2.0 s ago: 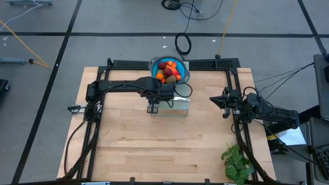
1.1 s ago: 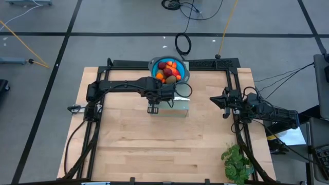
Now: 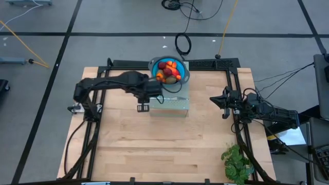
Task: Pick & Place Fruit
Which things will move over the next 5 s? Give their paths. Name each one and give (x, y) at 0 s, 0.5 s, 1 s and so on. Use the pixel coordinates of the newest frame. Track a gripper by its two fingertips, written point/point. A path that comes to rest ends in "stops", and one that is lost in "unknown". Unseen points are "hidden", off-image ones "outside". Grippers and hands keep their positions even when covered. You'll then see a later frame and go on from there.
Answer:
robot's left gripper: (146, 94)/(146, 98) (136, 90)/(137, 95) (130, 91)/(130, 93) (128, 94)/(128, 94) (134, 105)/(134, 105) (130, 106)/(130, 106) (124, 105)/(124, 105) (124, 106)/(124, 106) (125, 108)/(125, 108) (124, 108)/(124, 108) (127, 116)/(127, 116)

